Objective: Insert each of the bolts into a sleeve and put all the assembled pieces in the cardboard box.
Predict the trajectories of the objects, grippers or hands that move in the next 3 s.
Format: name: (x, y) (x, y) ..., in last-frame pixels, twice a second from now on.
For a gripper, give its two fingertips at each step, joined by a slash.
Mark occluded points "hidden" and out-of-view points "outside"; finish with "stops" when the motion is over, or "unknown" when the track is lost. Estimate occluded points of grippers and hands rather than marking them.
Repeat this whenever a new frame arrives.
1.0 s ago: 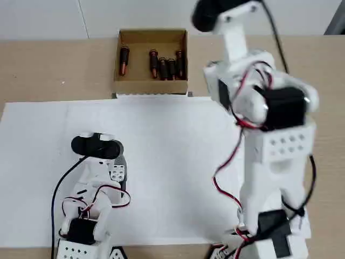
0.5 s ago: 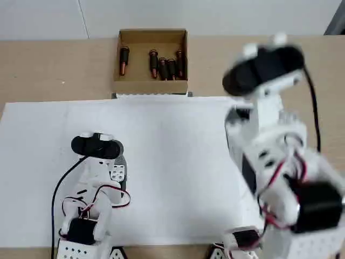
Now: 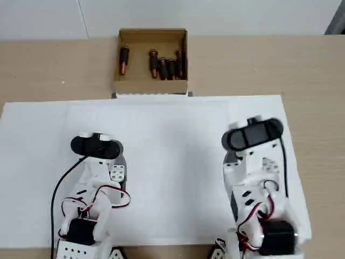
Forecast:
right gripper: (234, 147)/(243, 145) (229, 159)/(237, 158) (239, 160)/(247, 159) (243, 160)/(251, 160) (245, 160)/(253, 160) (248, 161)/(256, 161) (249, 161)/(256, 161)

